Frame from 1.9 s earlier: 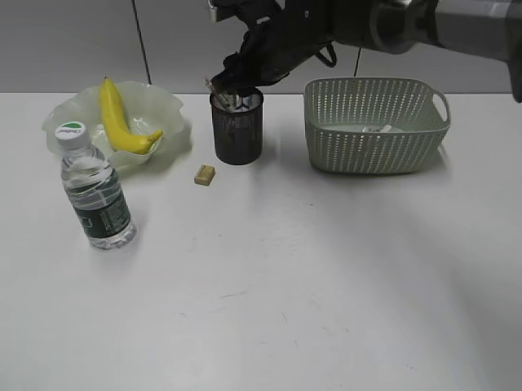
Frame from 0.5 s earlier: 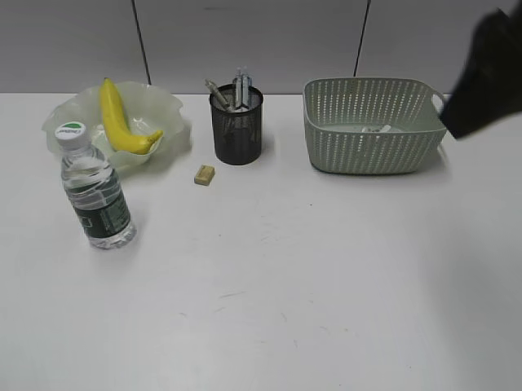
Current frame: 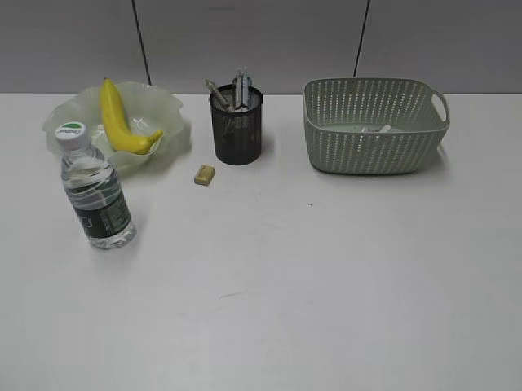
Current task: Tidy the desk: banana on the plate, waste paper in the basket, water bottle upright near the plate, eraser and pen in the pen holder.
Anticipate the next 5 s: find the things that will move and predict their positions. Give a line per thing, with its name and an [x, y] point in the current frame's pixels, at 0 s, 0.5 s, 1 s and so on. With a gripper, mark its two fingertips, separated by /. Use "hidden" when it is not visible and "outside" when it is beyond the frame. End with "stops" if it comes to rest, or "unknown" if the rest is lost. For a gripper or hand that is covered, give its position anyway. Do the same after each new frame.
small tan eraser: [205, 174] [205, 174] [205, 174] [205, 174] [205, 174] [205, 174] [205, 174] [205, 174] [205, 174] [206, 135] hidden
robot's left gripper: outside outside outside [144, 73]/[169, 80] [198, 135]/[221, 140] [202, 149]/[224, 157] [198, 169]/[220, 178] [193, 165]/[215, 173] [201, 173]/[211, 177] [202, 139]/[213, 143] [226, 67]/[238, 69]

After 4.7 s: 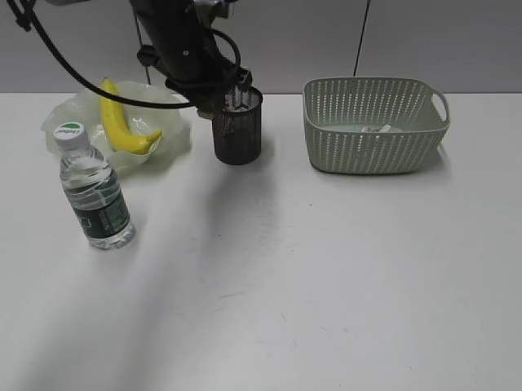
robot's left gripper: [205, 108]/[217, 111] [233, 68]/[245, 70] [225, 77]/[249, 82] [206, 25]/[236, 30] outside outside/[38, 3] outside stops

